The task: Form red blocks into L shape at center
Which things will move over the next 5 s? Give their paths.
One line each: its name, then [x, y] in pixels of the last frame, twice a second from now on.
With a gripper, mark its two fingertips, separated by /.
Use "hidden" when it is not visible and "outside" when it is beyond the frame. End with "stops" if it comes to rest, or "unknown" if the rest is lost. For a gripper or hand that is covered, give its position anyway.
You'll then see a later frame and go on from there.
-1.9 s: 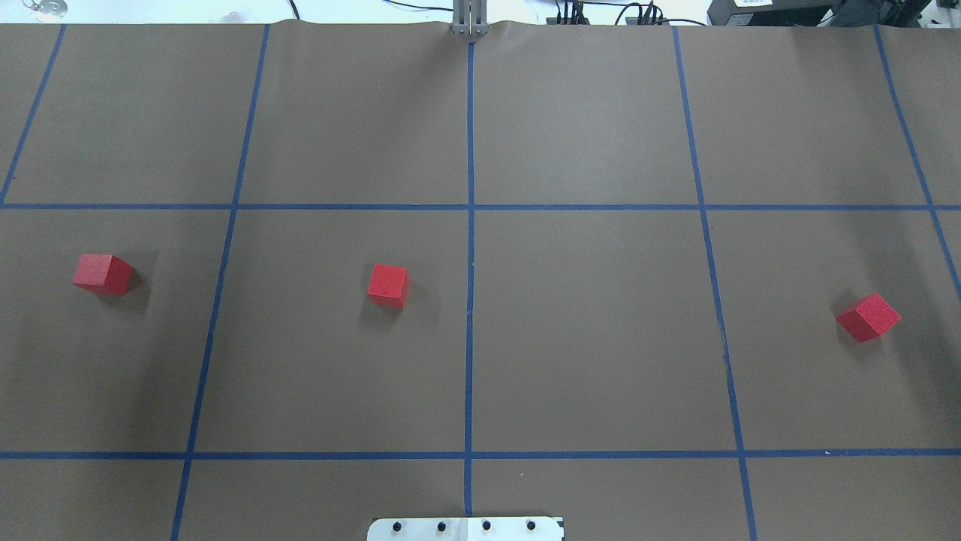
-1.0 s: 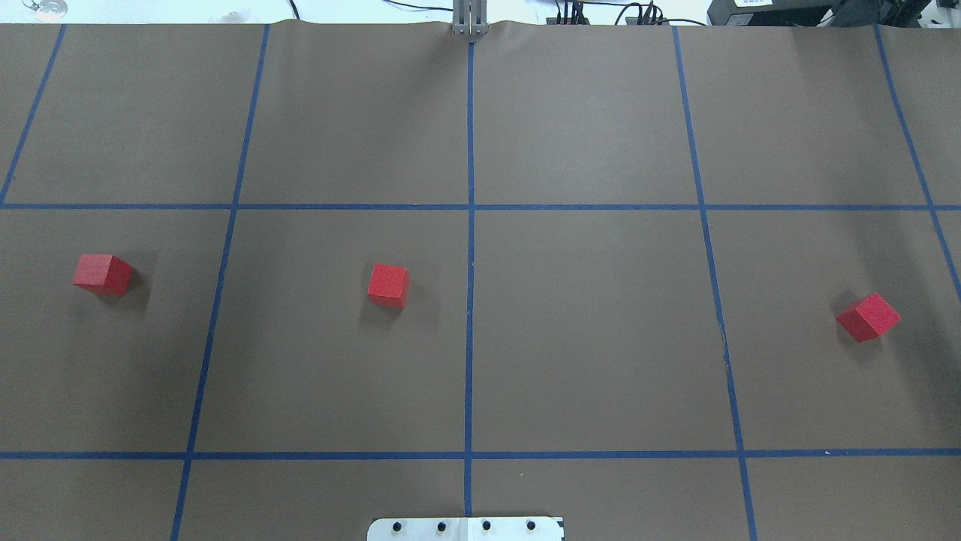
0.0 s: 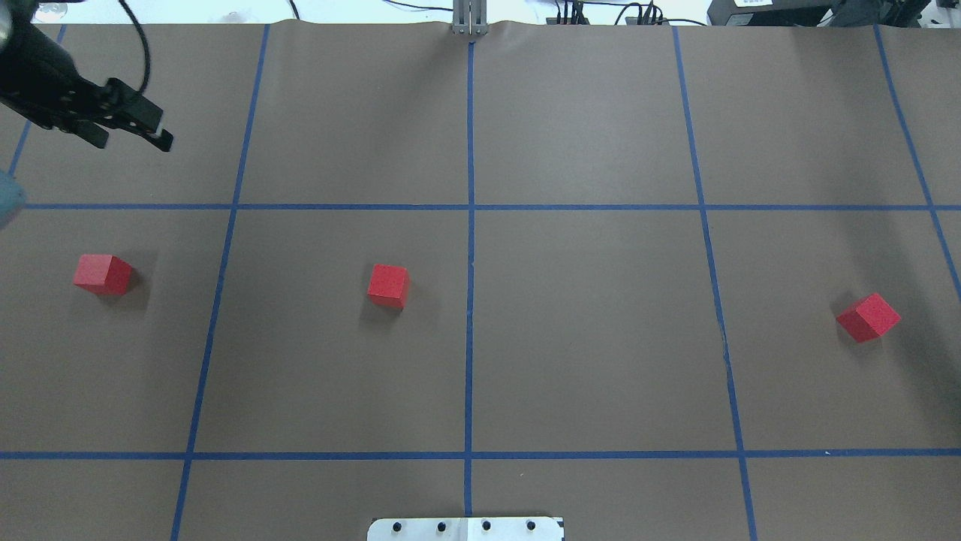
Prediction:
red cube: [387, 286] [387, 286] [387, 286] [387, 286] [387, 286] [387, 286] [390, 286] [400, 261] [430, 210] [452, 193] [461, 204]
robot's left gripper: [109, 142]/[169, 146] [288, 223]/[351, 224] [346, 252]/[405, 257] [353, 255]/[409, 260] [353, 263]/[409, 268] [366, 277]/[420, 283] [369, 282]/[416, 286] [383, 261]/[415, 259] [413, 205]/[446, 200] [437, 190]/[469, 187] [445, 201]/[475, 200]

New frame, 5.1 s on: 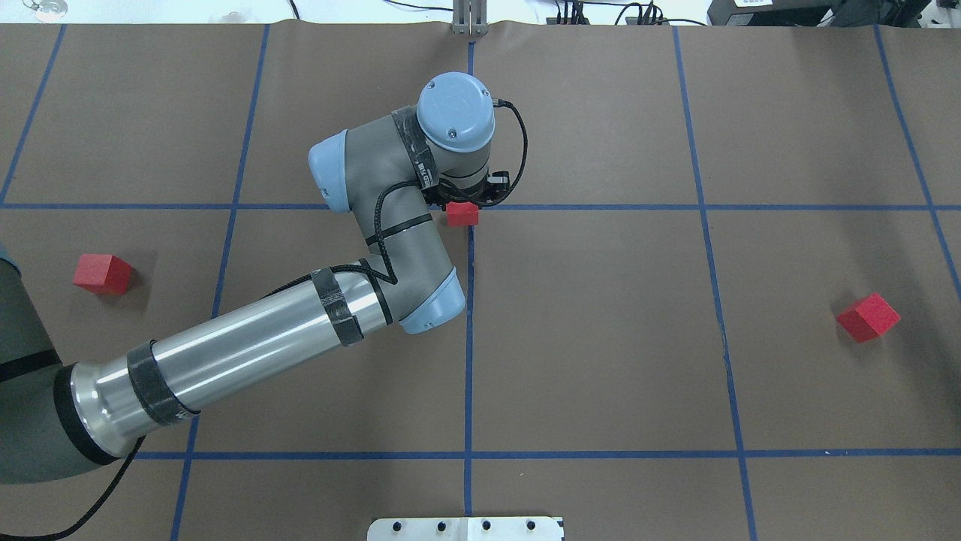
red cube: [463, 206] [467, 218] [470, 226] stops
robot's left gripper: [446, 203]/[476, 202] [452, 215]/[482, 214] [452, 221]/[484, 220] [445, 210]/[493, 208] [413, 142]/[471, 133] [400, 118]/[458, 107] [397, 117]/[455, 106] [392, 123]/[450, 112] [386, 127]/[444, 117] [380, 133]/[436, 123] [375, 137]/[430, 127]
robot's right gripper: outside outside outside outside [959, 174]/outside [900, 234]/[950, 218] [902, 298]/[943, 271] [879, 321]/[916, 292] [867, 330]/[904, 302] [856, 338]/[892, 310] [849, 332]/[885, 304]

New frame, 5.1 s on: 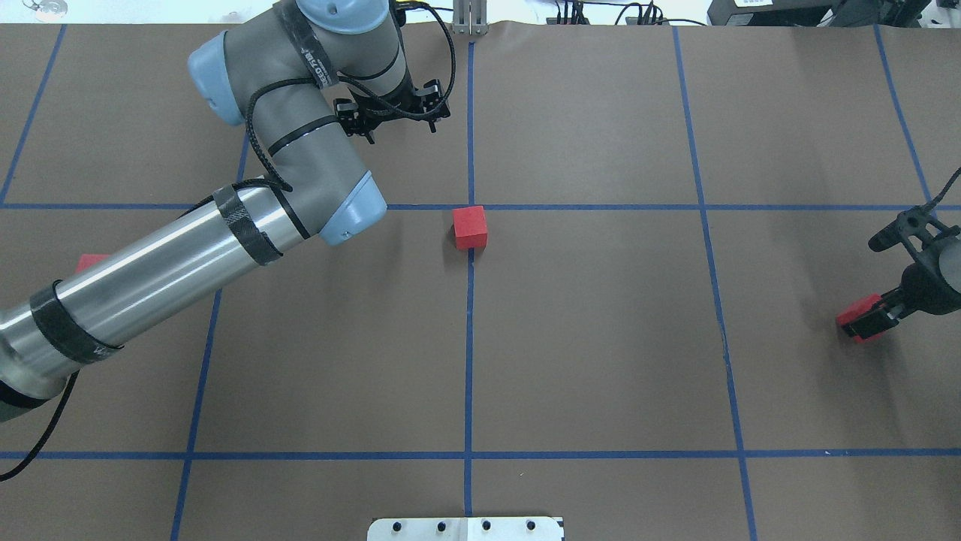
red cube: [868, 317] [868, 317] [874, 321] [880, 301] [812, 234] [668, 229] [552, 250] [502, 259] [479, 260] [474, 259] [471, 257]
robot's left gripper: [374, 137]/[430, 127] [374, 138]/[430, 128] [374, 138]/[429, 128] [371, 137]/[427, 127] [346, 129]/[401, 124] [260, 106]/[316, 109] [157, 83]/[214, 91] [133, 83]/[190, 91] stops
robot's right gripper: [847, 331]/[884, 303] [843, 326]/[875, 303] [853, 326]/[874, 310] [864, 311]/[885, 296] [791, 236]/[816, 225] [646, 225]/[678, 218] [524, 257]/[556, 254] [464, 263]/[496, 264] [454, 259]/[486, 259] stops

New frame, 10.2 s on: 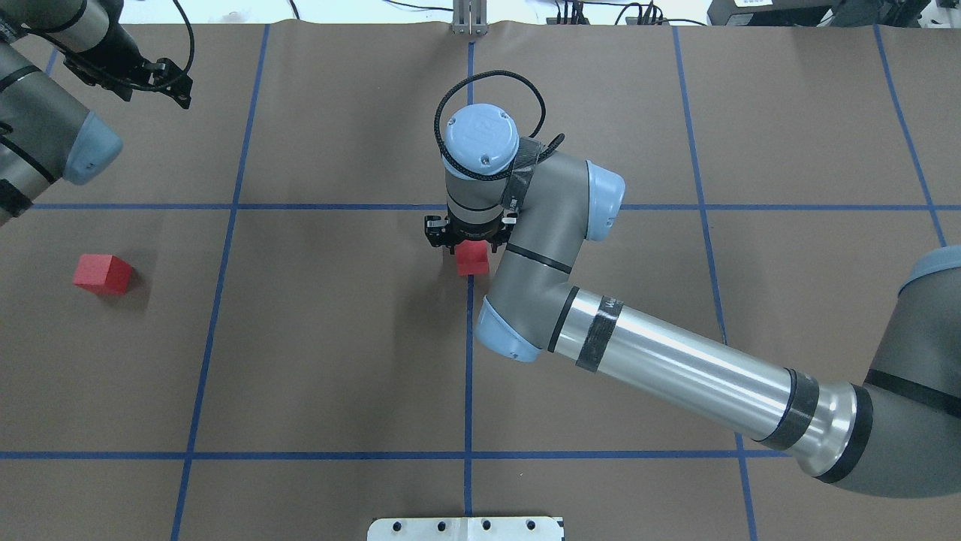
robot's left gripper: [132, 96]/[186, 104] [132, 96]/[186, 104] [130, 93]/[185, 101] [119, 101]/[174, 106] [57, 154]/[113, 157] [38, 196]/[95, 191] [90, 218]/[145, 213] [97, 226]/[151, 228] [80, 233]/[134, 235] [71, 240]/[126, 242] [69, 248]/[124, 250]
robot's right gripper: [454, 249]/[492, 248] [453, 245]/[493, 244] [447, 214]/[502, 216] [463, 166]/[523, 172] [502, 133]/[562, 142] [538, 126]/[597, 135] [546, 130]/[604, 139] [546, 137]/[604, 145] [545, 149]/[602, 156] [542, 157]/[599, 164] [544, 169]/[599, 175]

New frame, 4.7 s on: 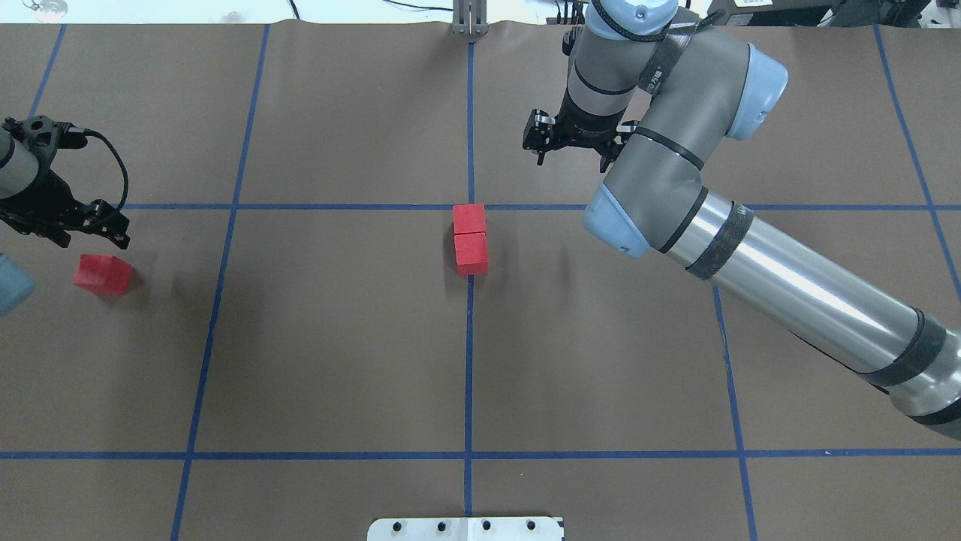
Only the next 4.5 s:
red cube: [102, 274] [102, 274] [102, 274] [102, 273] [108, 265] [137, 221] [180, 180] [254, 177] [321, 188] [388, 199]
robot's left gripper: [70, 242]/[125, 244] [69, 249]/[124, 251] [75, 255]/[130, 257] [79, 264]/[133, 266] [95, 259]/[127, 262] [107, 225]/[143, 225] [157, 179]/[195, 166] [253, 169]/[273, 143] [320, 184]/[326, 155] [390, 211]/[390, 183]
robot's right gripper: [542, 162]/[599, 168] [544, 170]/[599, 176] [544, 171]/[599, 177] [546, 172]/[601, 177] [547, 171]/[602, 176] [560, 153]/[615, 160] [618, 121]/[674, 124] [720, 92]/[776, 93] [792, 95]/[847, 94] [806, 95]/[861, 94]

